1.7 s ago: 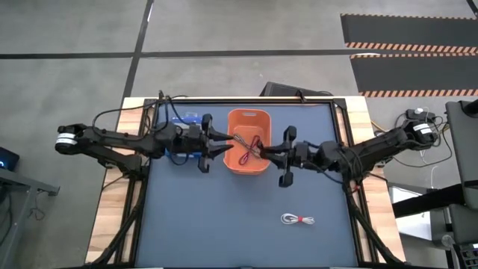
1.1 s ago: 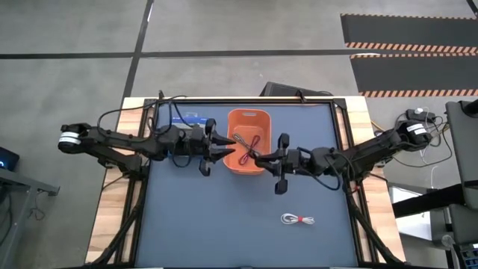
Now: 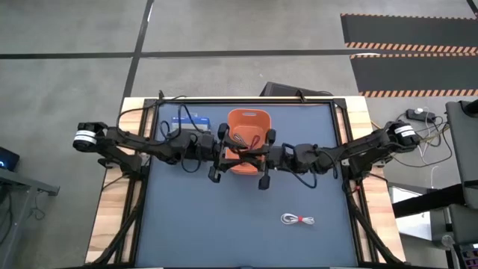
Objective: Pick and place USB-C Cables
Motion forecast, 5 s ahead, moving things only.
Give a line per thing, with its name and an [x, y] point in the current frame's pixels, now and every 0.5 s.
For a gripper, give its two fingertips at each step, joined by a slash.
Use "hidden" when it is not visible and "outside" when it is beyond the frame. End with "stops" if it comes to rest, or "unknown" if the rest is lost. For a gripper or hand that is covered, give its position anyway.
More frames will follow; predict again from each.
black coiled cable: [240, 153] [239, 152] [242, 147] [237, 131] [242, 129] [248, 132] stops
robot's left gripper: [246, 148]/[244, 159] [246, 151]/[245, 153] [250, 145]/[250, 146] [241, 126]/[242, 128] [250, 131]/[250, 132] [254, 131]/[254, 132] [251, 129]/[252, 130] [250, 129]/[251, 131] [250, 129]/[251, 131] [250, 128]/[252, 132] [249, 125]/[252, 133]
robot's right gripper: [241, 155]/[241, 153] [242, 156]/[242, 154] [248, 159]/[249, 150] [267, 152]/[270, 144] [273, 151]/[275, 145] [278, 151]/[280, 146] [278, 151]/[279, 147] [278, 151]/[279, 147] [278, 152]/[279, 147] [278, 154]/[279, 149] [277, 157]/[279, 152]

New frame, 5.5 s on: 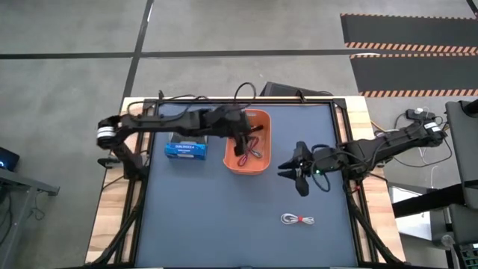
white coiled cable with red tie: [297, 219] [297, 219] [297, 219] [297, 219] [297, 219] [296, 217] [291, 209] [282, 192] [274, 172] [270, 155] [267, 150]
robot's left gripper: [254, 126]/[256, 136] [245, 133]/[246, 144] [235, 129]/[236, 141] [235, 129]/[236, 141] [235, 128]/[236, 140] [235, 128]/[236, 140] [235, 127]/[236, 139] [235, 127]/[237, 139] [237, 129]/[239, 141] [246, 136]/[247, 147] [258, 145]/[257, 156]
robot's right gripper: [278, 174]/[279, 169] [288, 197]/[288, 194] [305, 217]/[305, 214] [303, 225]/[303, 217] [301, 225]/[300, 217] [298, 224]/[298, 220] [296, 214]/[296, 213] [282, 191]/[282, 189] [271, 171]/[271, 170] [266, 153]/[266, 152] [263, 150]/[264, 149]

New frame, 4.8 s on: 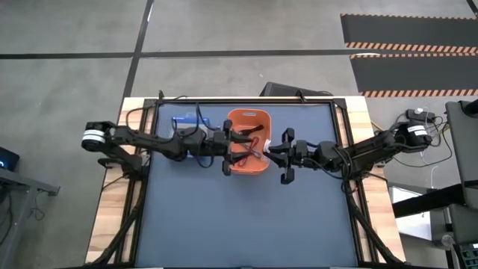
white coiled cable with red tie: [267, 150] [267, 149] [267, 150] [268, 150] [263, 149] [252, 142] [246, 138] [247, 132] [248, 126] stops
robot's left gripper: [253, 141]/[253, 152] [264, 147]/[263, 158] [269, 154]/[268, 162] [269, 158]/[269, 158] [264, 157]/[264, 157] [245, 143]/[245, 143] [238, 137]/[238, 137] [239, 126]/[239, 126] [242, 124]/[242, 125] [247, 123]/[247, 123] [245, 126]/[245, 126]
robot's right gripper: [263, 151]/[263, 150] [263, 150]/[263, 149] [263, 151]/[263, 148] [264, 152]/[264, 146] [271, 151]/[272, 140] [282, 148]/[283, 137] stops

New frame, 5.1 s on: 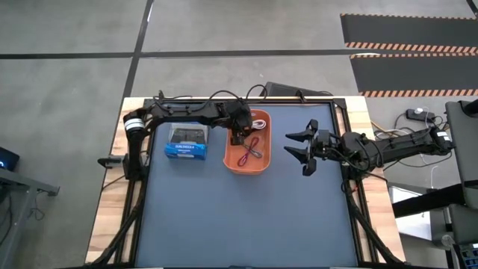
robot's left gripper: [246, 125]/[246, 126] [245, 126]/[245, 127] [245, 127]/[245, 127] [245, 127]/[245, 127] [245, 124]/[245, 127] [244, 122]/[245, 126] [252, 133]/[252, 137] [235, 147]/[234, 152] [209, 145]/[209, 150] [196, 142]/[196, 147] [185, 139]/[186, 144]
robot's right gripper: [285, 147]/[286, 136] [284, 147]/[285, 137] [284, 147]/[285, 137] [284, 147]/[285, 137] [284, 147]/[285, 137] [284, 148]/[285, 138] [283, 156]/[283, 146] [289, 158]/[289, 148] [293, 150]/[294, 140] [295, 144]/[297, 134] [300, 144]/[302, 134]

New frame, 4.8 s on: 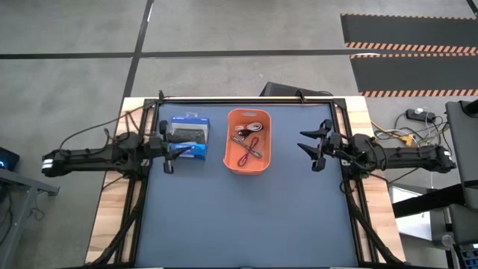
robot's left gripper: [190, 141]/[191, 146] [179, 138]/[180, 143] [183, 140]/[184, 145] [186, 141]/[186, 146] stops

